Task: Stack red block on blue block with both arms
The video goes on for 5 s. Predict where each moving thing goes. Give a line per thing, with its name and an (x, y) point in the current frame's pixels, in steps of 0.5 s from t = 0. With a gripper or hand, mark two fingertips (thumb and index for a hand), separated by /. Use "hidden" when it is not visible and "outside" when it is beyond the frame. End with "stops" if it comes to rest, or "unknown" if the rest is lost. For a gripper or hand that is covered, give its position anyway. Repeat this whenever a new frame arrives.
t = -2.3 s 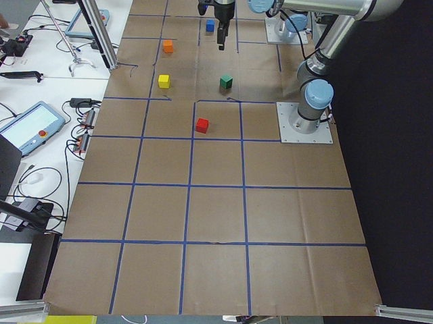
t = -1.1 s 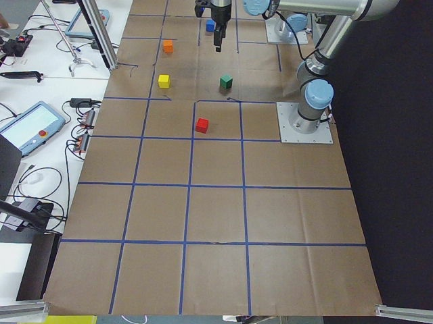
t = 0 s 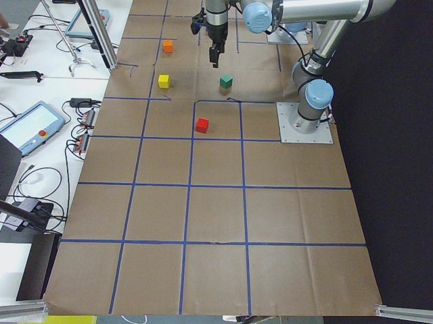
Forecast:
red block: (202, 126) (202, 126) (202, 126) (202, 126) (202, 126) (202, 126) (203, 120) (203, 104) (196, 69) (194, 61) (195, 61)
human hand: (5, 28)/(9, 26) (5, 28)/(9, 26) (5, 28)/(9, 26) (5, 28)/(9, 26) (5, 28)/(9, 26) (5, 28)/(9, 26) (5, 28)/(9, 26) (5, 28)/(9, 26) (5, 28)/(9, 26) (11, 22)/(15, 19) (19, 14)/(24, 11)
robot's left gripper: (216, 68)/(221, 55) (211, 92)/(219, 79) (199, 110)/(208, 97) (194, 124)/(202, 111) (195, 130)/(203, 117) (197, 134)/(204, 121) (203, 132)/(206, 124) (201, 113)/(203, 105) (194, 76)/(195, 69) (189, 66)/(190, 60) (192, 69)/(193, 63)

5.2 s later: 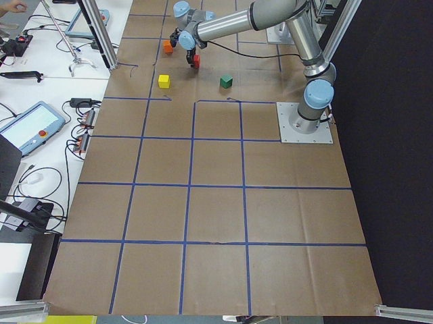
robot's left gripper: (192, 70)/(194, 64) (192, 72)/(193, 64) (188, 60)/(190, 50) (188, 48)/(191, 37) (207, 43)/(211, 30) (212, 47)/(216, 34) (210, 50)/(213, 36) (209, 50)/(212, 36) (210, 48)/(213, 35) stops
robot's right gripper: outside outside outside outside outside (198, 12)/(199, 3) (195, 41)/(196, 32) (192, 57)/(193, 47) (193, 68)/(194, 58) (193, 71)/(194, 61) (193, 69)/(194, 63)

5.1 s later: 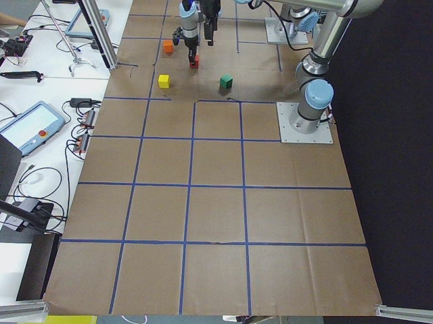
red block: (194, 61) (191, 45) (191, 28) (198, 12) hidden hidden hidden hidden (209, 19) stops
robot's right gripper: (192, 69)/(193, 63) (188, 54)/(190, 48) (185, 35)/(187, 29) (192, 19)/(192, 13) (206, 13)/(207, 8) (210, 20)/(210, 15) (208, 23)/(208, 19) (205, 24)/(206, 20) stops

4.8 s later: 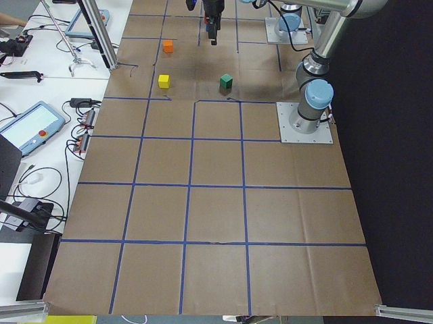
robot's left gripper: (214, 46)/(217, 32) (215, 46)/(218, 32) (223, 43)/(226, 29) (220, 47)/(222, 34) (213, 50)/(215, 36) (208, 47)/(211, 35) stops
robot's right gripper: (206, 27)/(206, 22) (206, 27)/(206, 22) (206, 27)/(207, 22) (206, 27)/(207, 22) (206, 27)/(207, 22) (206, 27)/(207, 20) (205, 23)/(206, 15) (209, 10)/(210, 2) outside outside outside

